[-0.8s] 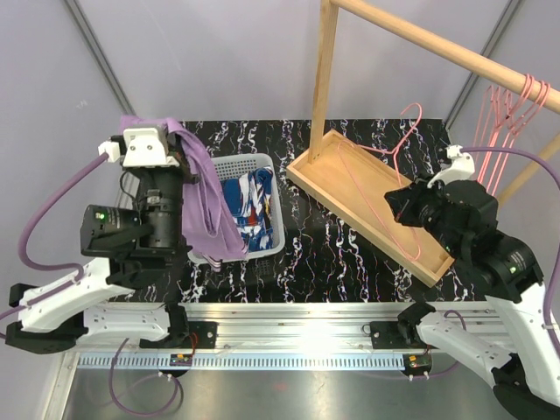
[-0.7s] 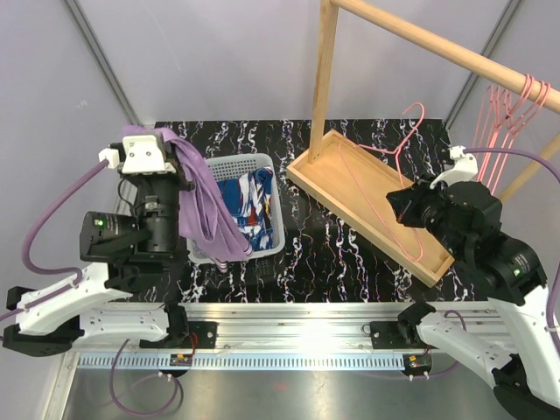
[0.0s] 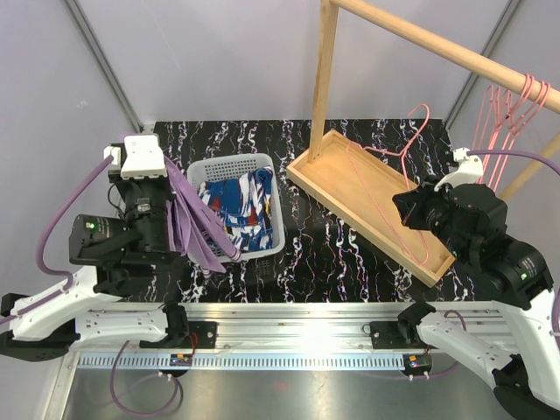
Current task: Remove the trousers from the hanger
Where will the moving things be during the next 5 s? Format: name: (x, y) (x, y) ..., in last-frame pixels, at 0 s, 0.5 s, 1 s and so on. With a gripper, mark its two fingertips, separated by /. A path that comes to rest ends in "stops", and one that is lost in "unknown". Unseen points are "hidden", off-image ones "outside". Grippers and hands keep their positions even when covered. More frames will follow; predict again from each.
purple trousers: (186, 213) (193, 206) (214, 205) (223, 207) (226, 209) stops
pink wire hanger: (394, 183) (394, 183) (392, 184) (390, 185) (389, 186) (388, 183) (389, 183) (392, 185) (400, 165) (420, 135) (434, 136)
robot's left gripper: (147, 152)/(147, 152) (169, 154)/(169, 154) (227, 161)/(227, 161) (246, 186)/(246, 186) (237, 173)/(262, 188) (192, 169)/(227, 168) (226, 197)/(254, 197) (218, 164)/(249, 163) (208, 230)/(228, 225) (216, 240)/(233, 234) (164, 205)/(196, 202)
robot's right gripper: (396, 197)/(396, 197) (397, 196)/(397, 196) (395, 198)/(395, 198) (393, 201)/(393, 201) (392, 199)/(392, 199) (389, 197)/(389, 197) (392, 197)/(392, 197) (394, 201)/(394, 201) (403, 182)/(403, 182) (424, 141)/(424, 141) (445, 115)/(445, 115)

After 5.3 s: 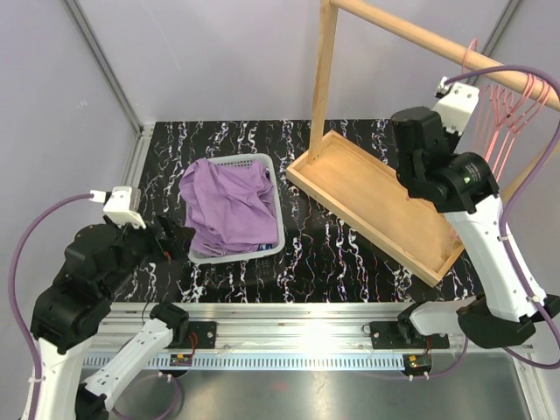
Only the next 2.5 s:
pink wire hanger: (442, 140) (484, 155) (500, 155) (506, 152) (497, 154) (489, 155)
robot's left gripper: (159, 227)/(193, 228) (150, 236)/(186, 235) (123, 224)/(161, 213) (96, 227)/(138, 213) (104, 246)/(145, 238) (116, 239)/(157, 234)
robot's right gripper: (440, 143)/(440, 143) (467, 176)/(471, 180) (432, 184)/(469, 195) (459, 220)/(498, 214) (418, 215)/(459, 212) (403, 200)/(443, 198)

